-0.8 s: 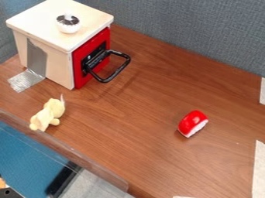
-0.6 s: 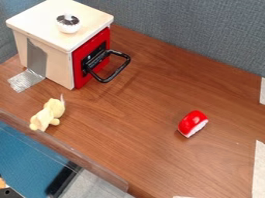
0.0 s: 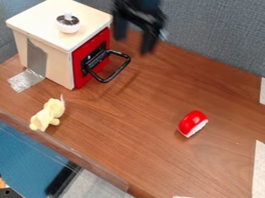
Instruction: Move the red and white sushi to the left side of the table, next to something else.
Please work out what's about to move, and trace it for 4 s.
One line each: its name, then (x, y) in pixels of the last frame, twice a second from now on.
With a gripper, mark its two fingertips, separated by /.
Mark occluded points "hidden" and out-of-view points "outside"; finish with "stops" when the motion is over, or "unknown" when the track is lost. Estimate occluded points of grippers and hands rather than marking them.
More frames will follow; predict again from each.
red and white sushi: (193, 124) (193, 124) (193, 124) (193, 124) (193, 124) (192, 123) (191, 121) (169, 117) (128, 119)
black robot gripper: (119, 40)/(144, 54) (156, 85)/(182, 105) (160, 102)/(185, 121) (164, 119)/(189, 137) (165, 125)/(189, 143) (167, 127)/(187, 144) (170, 128)/(184, 139) (147, 126)/(160, 137) (105, 130)/(117, 141)

